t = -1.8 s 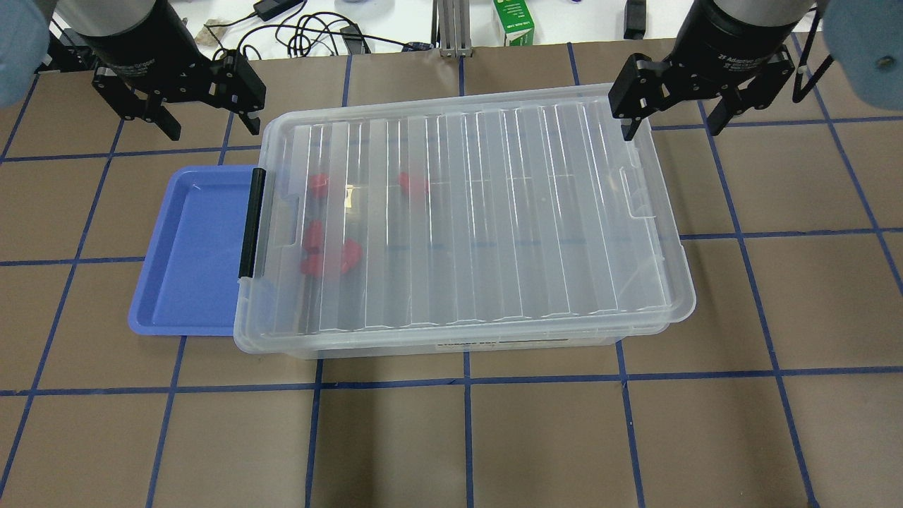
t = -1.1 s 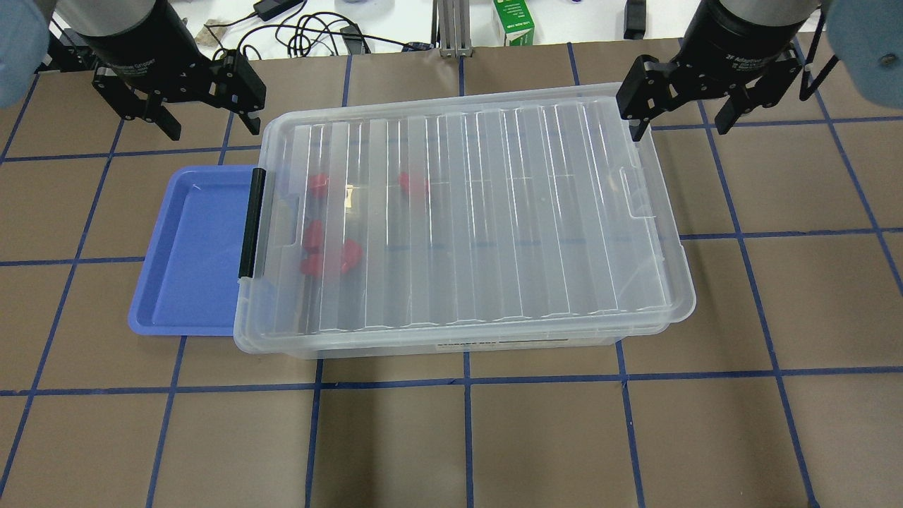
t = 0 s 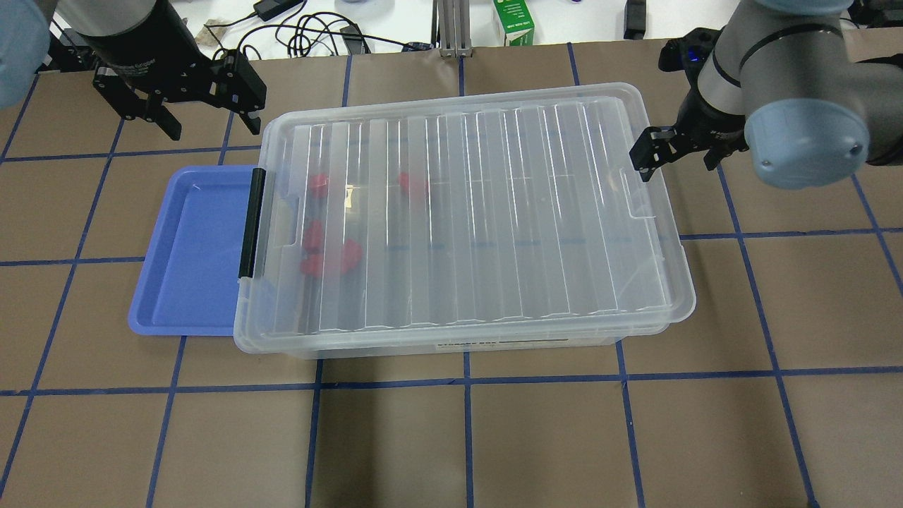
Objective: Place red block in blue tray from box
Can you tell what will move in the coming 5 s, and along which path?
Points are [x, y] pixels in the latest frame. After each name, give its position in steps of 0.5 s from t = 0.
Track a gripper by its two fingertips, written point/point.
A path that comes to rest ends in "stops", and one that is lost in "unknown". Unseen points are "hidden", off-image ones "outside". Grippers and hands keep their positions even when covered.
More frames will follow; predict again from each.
clear plastic box lid: [459, 212] [477, 211] [495, 210] [520, 209] [544, 208] [563, 207] [581, 206] [595, 205] [605, 204] stops
robot's left gripper: [181, 134]/[254, 127] [181, 133]/[253, 127] [181, 132]/[253, 125] [181, 131]/[253, 124] [180, 131]/[253, 124] [181, 131]/[253, 124] [178, 129]/[251, 123] [168, 127]/[243, 122] [190, 133]/[262, 127] [278, 173]/[339, 175] [304, 206]/[359, 211]
robot's right gripper: [647, 174]/[706, 165] [644, 179]/[701, 170] [675, 174]/[733, 166] [705, 172]/[763, 164] [725, 173]/[784, 164] [743, 173]/[802, 163] [766, 174]/[826, 163] [781, 171]/[843, 160] [798, 171]/[860, 162] [800, 171]/[863, 162] [802, 155]/[868, 146]

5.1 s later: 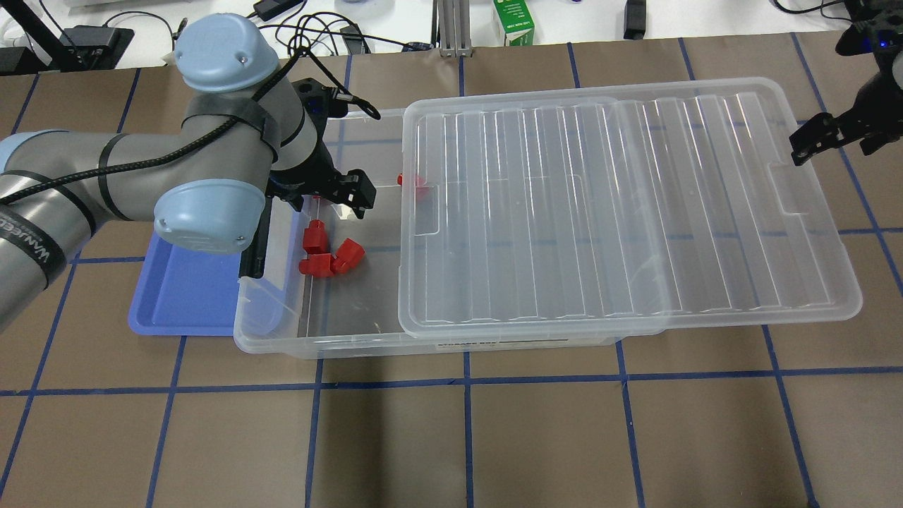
red block: [347, 255] [347, 255] [347, 256] [347, 258] [347, 258] [349, 259] [352, 256] [342, 231] [310, 205] [217, 182] [174, 205]
robot's left gripper: [308, 209]/[363, 214] [325, 219]/[375, 227] [314, 241]/[362, 248] [325, 247]/[371, 254] [330, 246]/[374, 252] [335, 246]/[374, 252] [349, 251]/[366, 254] [346, 237]/[363, 240] [319, 191]/[338, 193] [222, 167]/[244, 165] [152, 205]/[172, 201]
robot's right gripper: [808, 148]/[875, 138] [847, 140]/outside [805, 129]/[890, 124] [677, 134]/[759, 134] [638, 144]/[719, 144] [637, 144]/[717, 144] [637, 144]/[718, 144] [638, 143]/[718, 144] [638, 142]/[718, 142] [644, 139]/[724, 139] [719, 127]/[800, 125]

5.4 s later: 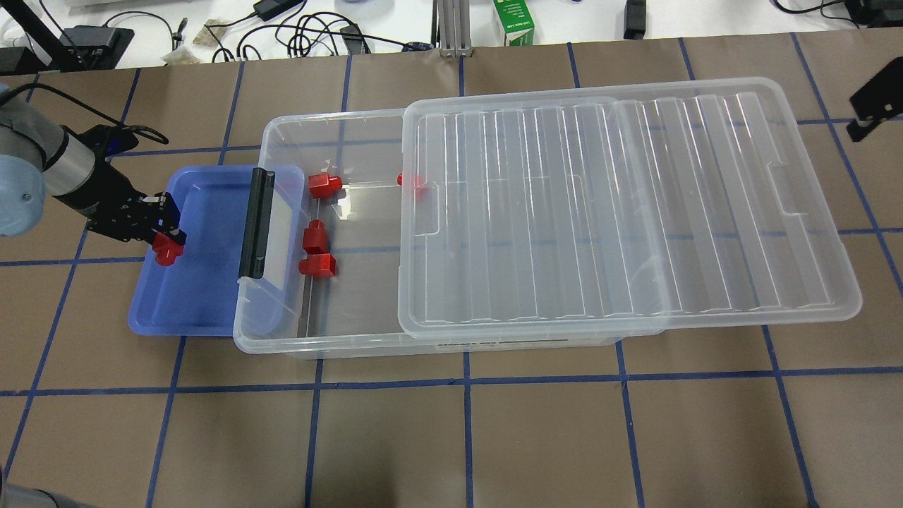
clear plastic box lid: [611, 203] [611, 203] [611, 203] [611, 203] [593, 205] [559, 208] [518, 210] [477, 213] [468, 213] stops
red block: [167, 248] [204, 274] stops
robot's left gripper: [165, 244]/[183, 240] [180, 247]/[205, 239] [152, 201]/[201, 189] [162, 162]/[224, 155] [176, 155]/[247, 154] [203, 164]/[275, 164] [211, 165]/[284, 165] [208, 160]/[282, 158] [205, 156]/[279, 154] stops
robot's right gripper: [853, 134]/outside [885, 154]/outside [845, 186]/outside [826, 197]/[883, 190] [796, 192]/[852, 182] [761, 186]/[816, 176] [718, 182]/[774, 173] [678, 180]/[733, 170] [675, 179]/[731, 168] [716, 127]/[779, 117] [749, 105]/[827, 94]

